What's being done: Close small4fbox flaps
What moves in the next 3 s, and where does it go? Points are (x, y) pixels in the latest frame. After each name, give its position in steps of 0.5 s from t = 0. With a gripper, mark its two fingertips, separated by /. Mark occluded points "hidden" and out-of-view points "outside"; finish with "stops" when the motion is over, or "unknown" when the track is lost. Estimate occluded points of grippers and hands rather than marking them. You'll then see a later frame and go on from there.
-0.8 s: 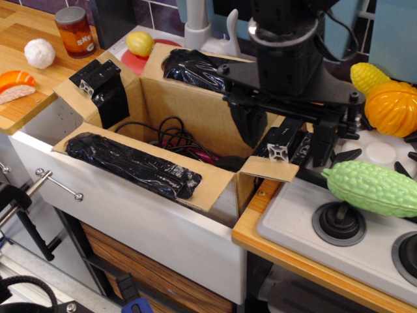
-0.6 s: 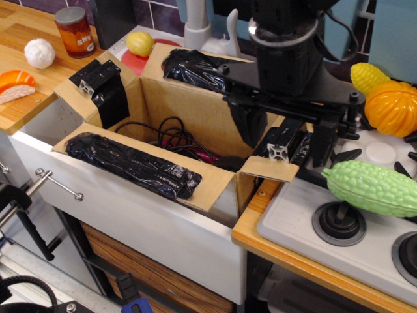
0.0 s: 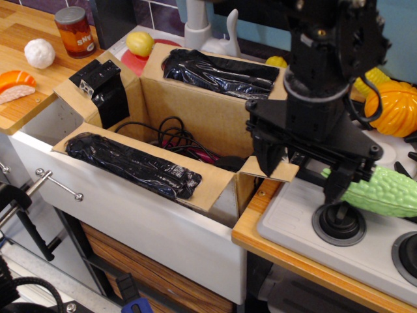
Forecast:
black robot gripper: (268, 175)/(330, 203) (278, 189)/(332, 221) (267, 183)/(310, 207) (256, 177)/(288, 194) (231, 149)/(244, 155) (211, 132)/(221, 138) (187, 144)/(199, 149)

